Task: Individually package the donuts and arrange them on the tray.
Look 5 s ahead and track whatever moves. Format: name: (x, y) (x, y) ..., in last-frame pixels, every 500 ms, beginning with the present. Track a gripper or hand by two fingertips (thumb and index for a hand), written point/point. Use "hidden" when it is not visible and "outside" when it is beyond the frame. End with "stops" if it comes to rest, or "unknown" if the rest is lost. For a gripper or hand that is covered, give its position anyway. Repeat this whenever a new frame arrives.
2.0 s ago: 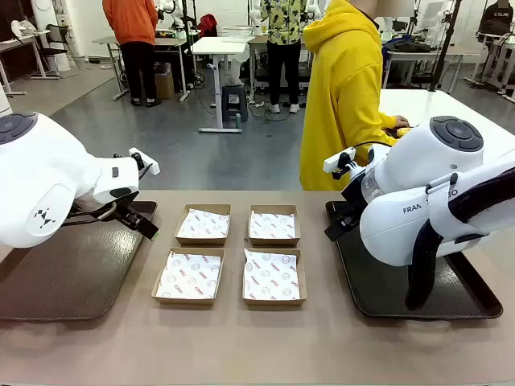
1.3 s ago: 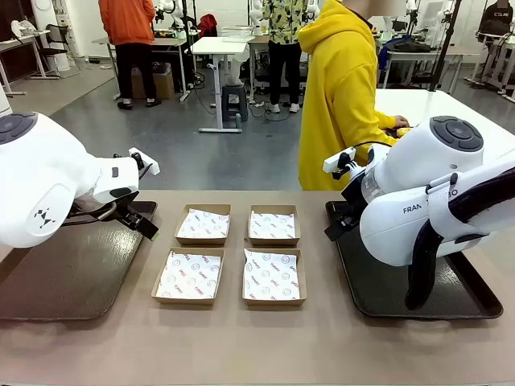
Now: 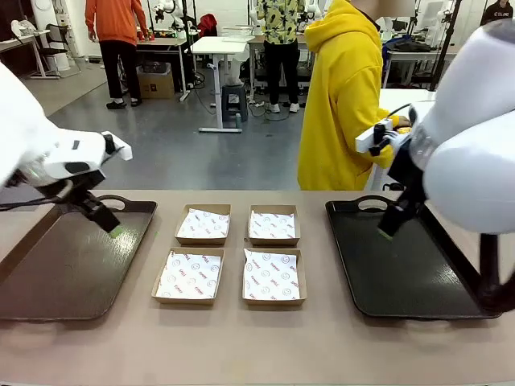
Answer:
small black serving tray: (414, 139) (414, 139) (415, 142) (380, 140) (345, 138) (313, 143) (283, 150) (252, 157) (237, 164) (229, 168) (232, 165)
red glazed donut: hidden (428, 130) hidden hidden (356, 134) (332, 141) (302, 149) (272, 157) (257, 164) (251, 168) (253, 165)
dark purple donut with white drizzle: hidden hidden (418, 142) (378, 139) (339, 137) (304, 142) (270, 148) (237, 155) (220, 163) (212, 168) (214, 165)
chocolate sprinkle donut: hidden hidden (396, 140) (360, 135) (324, 130) (295, 133) (267, 138) (240, 143) (221, 148) (213, 152) (216, 150)
yellow sprinkle donut: (408, 133) hidden hidden hidden (344, 126) (324, 131) (300, 138) (275, 144) (259, 148) (251, 151) (253, 149)
hand on the left: outside outside (397, 152)/(392, 158) (351, 144)/(346, 150) (305, 136)/(300, 142) (270, 138)/(264, 143) (237, 142)/(230, 147) (204, 147)/(197, 151) (183, 154)/(175, 159) (174, 160)/(167, 165) (178, 157)/(171, 162)
hand on the right: (407, 123)/(411, 126) outside (385, 129)/(390, 130) (378, 130)/(385, 131) (371, 131)/(379, 132) (352, 138)/(360, 140) (329, 147)/(337, 149) (306, 155)/(314, 159) (292, 159)/(302, 163) (285, 162)/(295, 165) (286, 160)/(296, 163)
robot's left gripper: (116, 234)/(92, 213) (77, 225)/(54, 200) (91, 224)/(69, 207) (37, 156)/(44, 183) outside/(12, 195) outside/(9, 210) stops
robot's right gripper: (415, 207)/(387, 234) (442, 215)/(411, 245) (428, 219)/(398, 242) (460, 212)/(456, 196) (505, 218)/outside (494, 246)/outside stops

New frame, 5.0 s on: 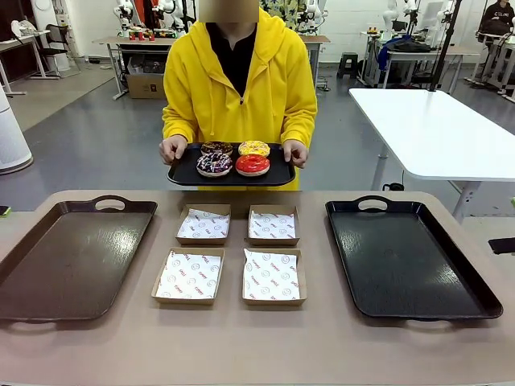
small black serving tray: (232, 165) (251, 158) (256, 156) (254, 154) (255, 152) stops
red glazed donut: (253, 165) (271, 158) (274, 156) (273, 154) (274, 152) stops
dark purple donut with white drizzle: (214, 165) (234, 157) (239, 156) (238, 154) (239, 152) stops
chocolate sprinkle donut: (216, 150) (235, 144) (239, 142) (238, 141) (239, 139) stops
yellow sprinkle donut: (253, 149) (270, 143) (273, 141) stops
hand on the left: (178, 157)/(171, 162) (198, 151)/(193, 156) (203, 149)/(198, 153) (203, 148)/(197, 152) (205, 147)/(198, 151) stops
hand on the right: (286, 160)/(296, 163) (302, 153)/(310, 157) (305, 153)/(313, 156) (303, 152)/(311, 155) (304, 151)/(311, 154) (305, 151)/(313, 154) (306, 151)/(314, 154) outside outside outside outside
robot's right gripper: (493, 247)/(513, 208) (489, 241)/(503, 203) (404, 206)/(378, 173) (341, 232)/(301, 216) (336, 244)/(294, 237) (333, 253)/(292, 247) (335, 252)/(294, 246) (327, 273)/(285, 270) (319, 276)/(279, 276) (304, 284)/(295, 284) (305, 282)/(298, 282)

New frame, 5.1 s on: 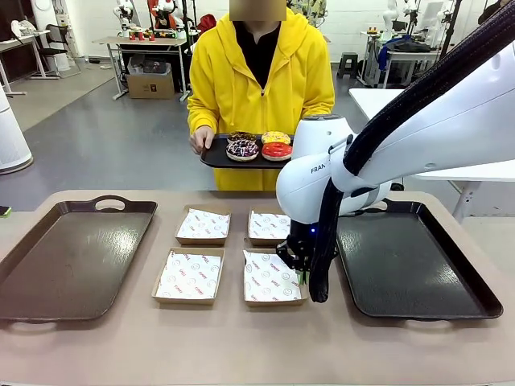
paper-lined cardboard box: (274, 277) (269, 280) (284, 228) (272, 173) (266, 162) (266, 160) (266, 160) (266, 161) (266, 162) (270, 160) (297, 158)
small black serving tray: (257, 151) (257, 152) (253, 150) (251, 150) (250, 154) (247, 154) (249, 155) (250, 156) (252, 156) (251, 156) (239, 157)
red glazed donut: (277, 151) (276, 152) (273, 150) (270, 150) hidden hidden (252, 110) (255, 129) (259, 148) (265, 161) (292, 159)
dark purple donut with white drizzle: (242, 150) (242, 151) (238, 150) (236, 150) (233, 154) (229, 153) (232, 155) (233, 155) (234, 155) (233, 155) (224, 156)
chocolate sprinkle donut: (242, 138) (242, 139) (239, 138) (237, 138) (234, 142) (231, 142) (233, 142) (233, 143) (234, 143) (232, 144) (221, 144)
yellow sprinkle donut: (276, 139) (275, 139) (273, 138) (270, 137) (268, 139) hidden (267, 140) (268, 140) (268, 141) (266, 141) (256, 143)
hand on the left: (208, 146)/(201, 151) (208, 147)/(201, 151) (204, 146)/(198, 150) (201, 145)/(196, 150) (223, 122)/(215, 131) (264, 140)/(270, 138) (253, 116)/(267, 108) (229, 125)/(234, 128) (206, 134)/(201, 148) (186, 143)/(176, 162) (185, 150)/(180, 155)
robot's left gripper: outside/(8, 213) outside/(8, 213) outside/(8, 213) outside/(8, 213) outside/(8, 213) outside/(8, 213) outside/(8, 213) outside/(8, 213) outside/(8, 213) outside/(8, 213) (31, 152)/(29, 193)
robot's right gripper: (304, 282)/(301, 282) (300, 279)/(299, 279) (319, 223)/(319, 223) (302, 166)/(301, 166) (295, 157)/(294, 157) (295, 154)/(294, 154) (295, 154)/(294, 154) (295, 154)/(294, 154) (295, 154)/(294, 154) (295, 154)/(294, 154) (326, 146)/(325, 145)

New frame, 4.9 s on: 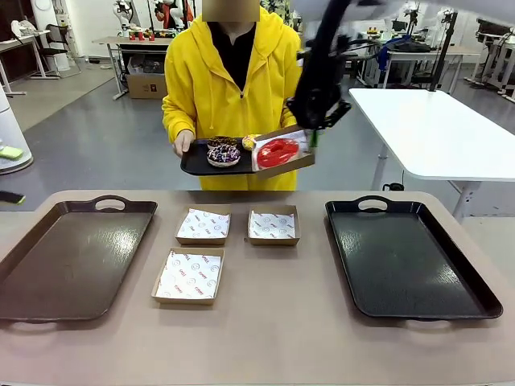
paper-lined cardboard box: (282, 152) (357, 180) (364, 204) (370, 228) (375, 247) (378, 252) (393, 273) (398, 278) (390, 279) (387, 277) (391, 282)
small black serving tray: (239, 157) (239, 157) (247, 156) (254, 155) (261, 154) (261, 153) stops
red glazed donut: (278, 153) (350, 185) (357, 210) (364, 235) (369, 255) (373, 260) (388, 281) (391, 286) (384, 286) (381, 284) (385, 288)
dark purple donut with white drizzle: (224, 156) (223, 157) (230, 156) (238, 155) (244, 153) (245, 152) stops
chocolate sprinkle donut: (221, 144) (220, 144) (229, 143) (237, 142) (243, 141) (243, 140) stops
yellow sprinkle donut: (256, 142) (256, 143) (264, 143) (271, 143) (278, 142) (278, 141) stops
hand on the left: (185, 150)/(180, 155) (183, 150)/(179, 155) (191, 149)/(186, 154) (199, 148)/(194, 153) (205, 146)/(201, 152) (206, 145)/(201, 151) stops
hand on the right: outside (286, 152)/(295, 155) (296, 151)/(303, 155) (305, 151)/(312, 154) (312, 150)/(319, 153) (313, 149)/(319, 152) (315, 148)/(320, 151) (316, 149)/(321, 152) (314, 147)/(319, 151) stops
robot's left gripper: (19, 160)/(21, 202) (106, 144)/(81, 179) (168, 205)/(129, 216) (176, 242)/(136, 246) (179, 248)/(139, 249) (177, 248)/(137, 250) (183, 259)/(141, 263) (182, 274)/(140, 279) (182, 280)/(141, 285) (183, 283)/(142, 287) (171, 283)/(160, 284)
robot's right gripper: (313, 146)/(312, 146) (391, 173)/(390, 173) (407, 223)/(406, 223) (409, 242)/(408, 242) (408, 242)/(407, 242) (408, 243)/(407, 243) (432, 272)/(431, 272) (429, 277)/(428, 277) (421, 282)/(420, 282) (419, 278)/(419, 278) (438, 277)/(403, 272)

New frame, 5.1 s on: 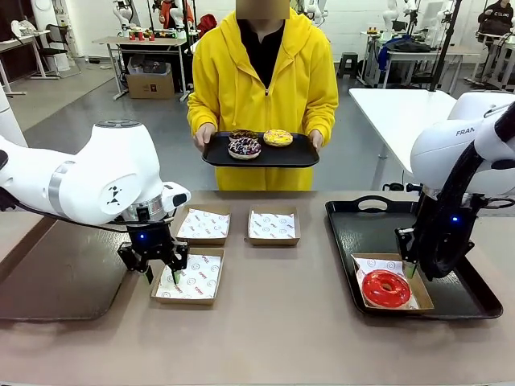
paper-lined cardboard box: (189, 276) (189, 276) (188, 277) (193, 227) (203, 200) (206, 194) (209, 192) (210, 193) (210, 194) (208, 195) (206, 196)
small black serving tray: (261, 150) (260, 150) (259, 150) (258, 150) (258, 150) (258, 150) (258, 150) (258, 150) (258, 151) (253, 152) (247, 152)
dark purple donut with white drizzle: (245, 149) (244, 149) (244, 150) (243, 150) (242, 148) (240, 143) (239, 136) (228, 158) (216, 187) (212, 194) (209, 195)
chocolate sprinkle donut: (243, 137) (243, 137) (242, 137) (242, 137) (242, 136) (241, 136) (241, 137) (241, 138) (241, 140) (236, 140) (230, 140)
yellow sprinkle donut: (278, 138) (277, 138) (277, 138) (277, 138) (276, 137) (276, 137) (276, 137) (276, 138) (275, 139) (271, 140) (265, 140)
hand on the left: (206, 142)/(201, 148) (206, 142)/(201, 148) (205, 142)/(200, 148) (204, 142)/(200, 148) (211, 135)/(200, 144) (220, 134)/(220, 139) (228, 134)/(247, 133) (233, 146)/(242, 147) (236, 160)/(229, 165) (221, 158)/(213, 163) (203, 152)/(196, 156)
hand on the right: (312, 145)/(318, 149) (309, 147)/(317, 150) (306, 149)/(315, 151) (308, 148)/(315, 151) (308, 147)/(315, 151) (308, 147)/(315, 151) (308, 148)/(315, 151) (308, 148)/(315, 151) (308, 148)/(315, 150) (303, 149)/(310, 151) (296, 150)/(304, 153)
robot's left gripper: (178, 281)/(152, 282) (168, 280)/(161, 280) (164, 279)/(164, 279) (166, 230)/(165, 230) (176, 196)/(175, 196) (183, 196)/(183, 196) (184, 190)/(184, 190) stops
robot's right gripper: (438, 276)/(403, 272) (441, 276)/(401, 271) (443, 272)/(399, 265) (479, 234)/(449, 204) outside outside outside stops

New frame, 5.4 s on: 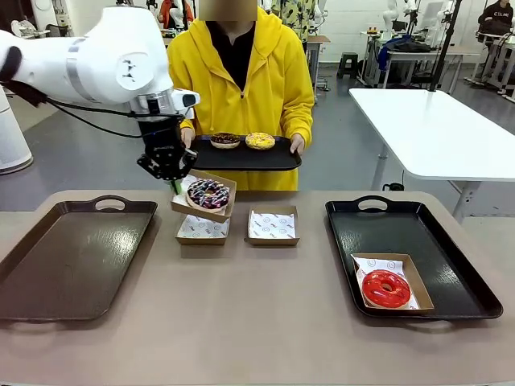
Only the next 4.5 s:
paper-lined cardboard box: (204, 196) (134, 216) (105, 237) (93, 241) (84, 241) (76, 240) (65, 261) (64, 266) (64, 266) (70, 265)
small black serving tray: (242, 153) (248, 152) (257, 151) (260, 151) stops
dark purple donut with white drizzle: (208, 195) (145, 217) (115, 239) (103, 243) (95, 244) (88, 244) (76, 265) (75, 269) (76, 269) (80, 266)
chocolate sprinkle donut: (225, 141) (230, 140) (240, 139) (244, 138) stops
yellow sprinkle donut: (260, 141) (266, 140) (275, 140) (278, 139) stops
hand on the left: (188, 146)/(183, 150) (192, 146)/(188, 151) (202, 144)/(197, 150) (205, 144)/(200, 149) stops
hand on the right: (291, 151)/(299, 154) (298, 150)/(306, 152) (307, 150)/(315, 153) (310, 150)/(318, 153) (312, 149)/(319, 152) (313, 149)/(320, 151) (312, 148)/(319, 151) outside outside outside
robot's left gripper: (178, 191)/(177, 192) (106, 211)/(105, 211) (69, 237)/(68, 237) (68, 238)/(68, 238) (68, 237)/(68, 237) (46, 237)/(45, 237) (31, 263)/(31, 263) (33, 262)/(33, 262) (33, 262)/(33, 262) (36, 266)/(36, 266)
robot's right gripper: outside (430, 190)/(404, 165) (379, 186)/(349, 169) (380, 185)/(350, 168) (380, 186)/(350, 169) (350, 199)/(314, 195) (325, 199)/(290, 200) (311, 209)/(278, 208) (311, 209)/(278, 209) (318, 221)/(285, 217)

